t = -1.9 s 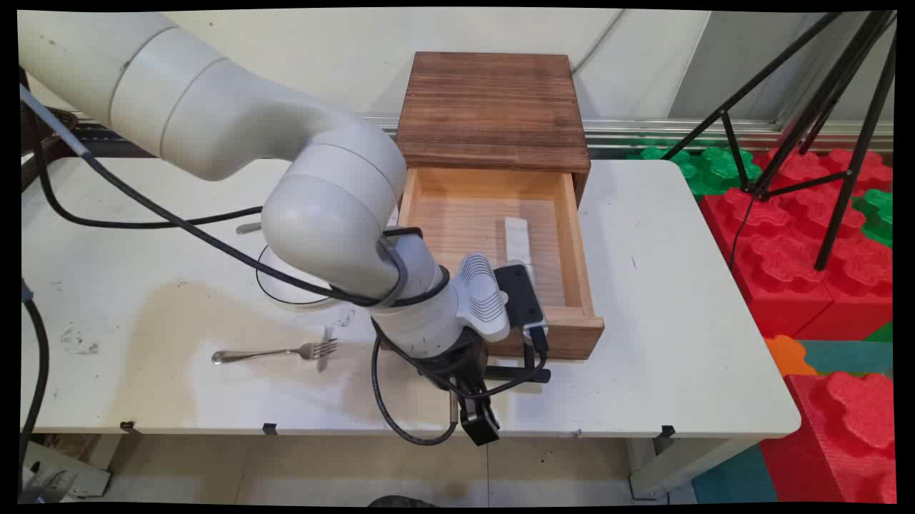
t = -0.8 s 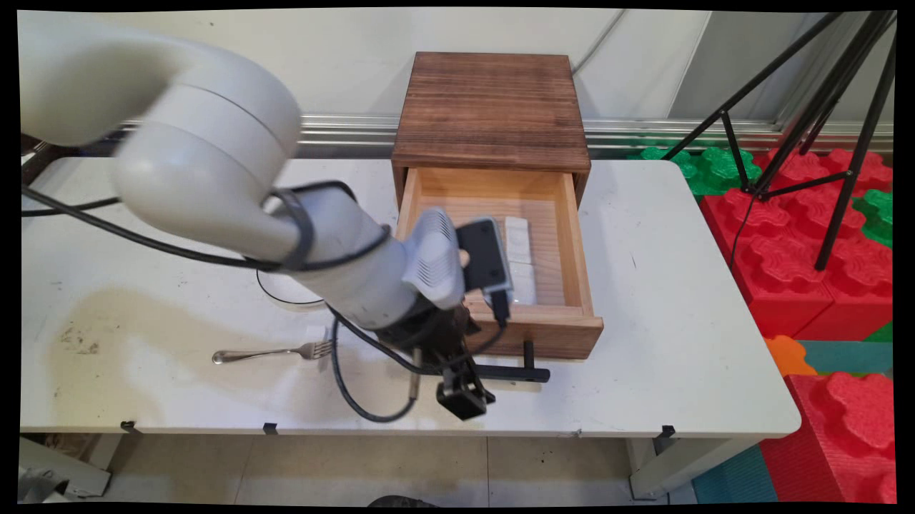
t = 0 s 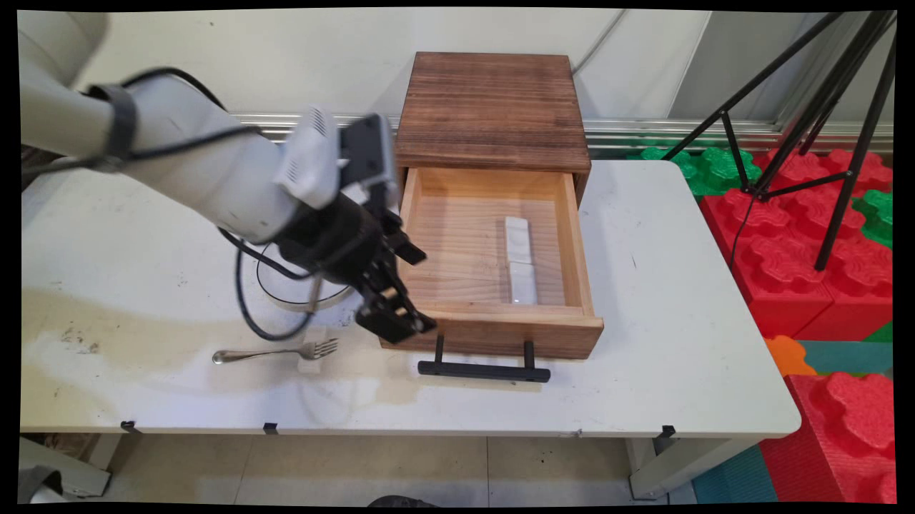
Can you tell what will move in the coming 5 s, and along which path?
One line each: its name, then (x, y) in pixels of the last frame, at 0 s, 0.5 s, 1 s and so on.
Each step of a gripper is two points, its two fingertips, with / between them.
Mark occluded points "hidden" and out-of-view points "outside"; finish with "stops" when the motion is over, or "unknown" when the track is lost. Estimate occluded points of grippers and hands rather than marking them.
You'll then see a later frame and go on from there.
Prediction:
black robot gripper: (433, 326)/(423, 258) (388, 295)/(378, 230) (360, 277)/(352, 214) (359, 264)/(349, 202) (356, 224)/(342, 170) (332, 188)/(314, 142) (311, 183)/(296, 140) (298, 187)/(287, 146) (293, 196)/(285, 156) (292, 207)/(288, 169) (293, 216)/(292, 178)

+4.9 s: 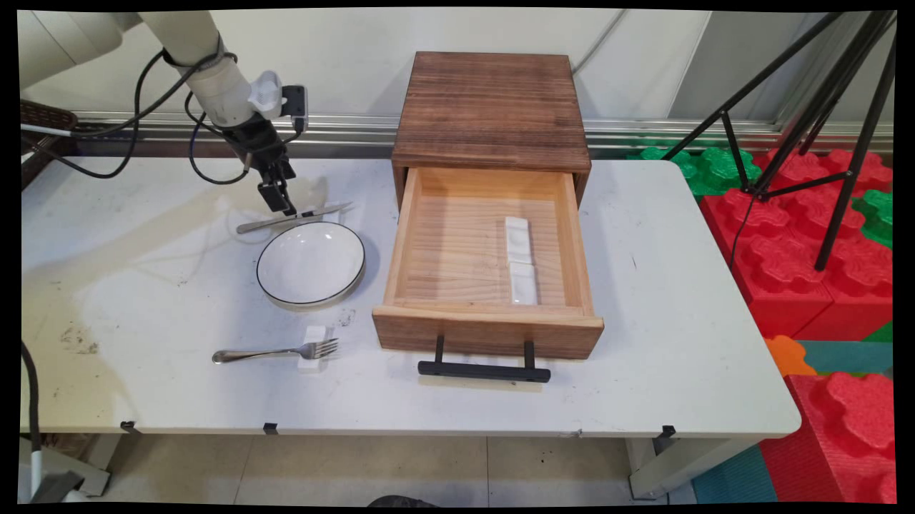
silver table knife: (295, 217) (295, 217) (295, 217) (294, 216) (294, 211) (292, 193) (296, 152) (320, 118) (365, 109) (414, 129) (463, 157)
black robot gripper: (293, 214)/(292, 176) (295, 220)/(293, 185) (297, 221)/(296, 195) (298, 221)/(297, 205) (298, 215)/(297, 206) (298, 198)/(296, 189) (302, 157)/(299, 148) (324, 123)/(323, 113) (369, 116)/(369, 106) (416, 136)/(416, 126) (464, 164)/(462, 154)

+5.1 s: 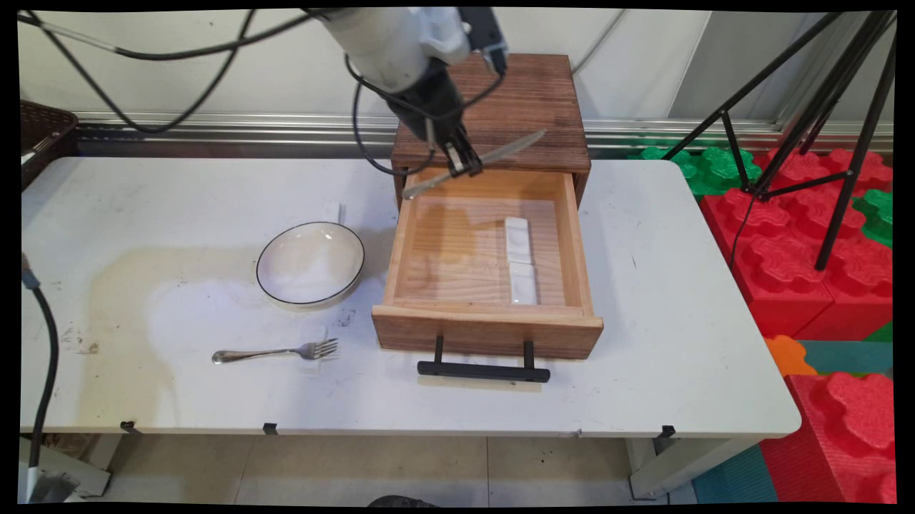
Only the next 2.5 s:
silver table knife: (476, 164) (494, 193) (501, 214) (501, 226) (498, 232) (495, 238)
black robot gripper: (476, 171)/(475, 161) (495, 200)/(493, 190) (500, 221)/(498, 211) (498, 234)/(497, 222) (497, 243)/(495, 225) (496, 251)/(494, 229)

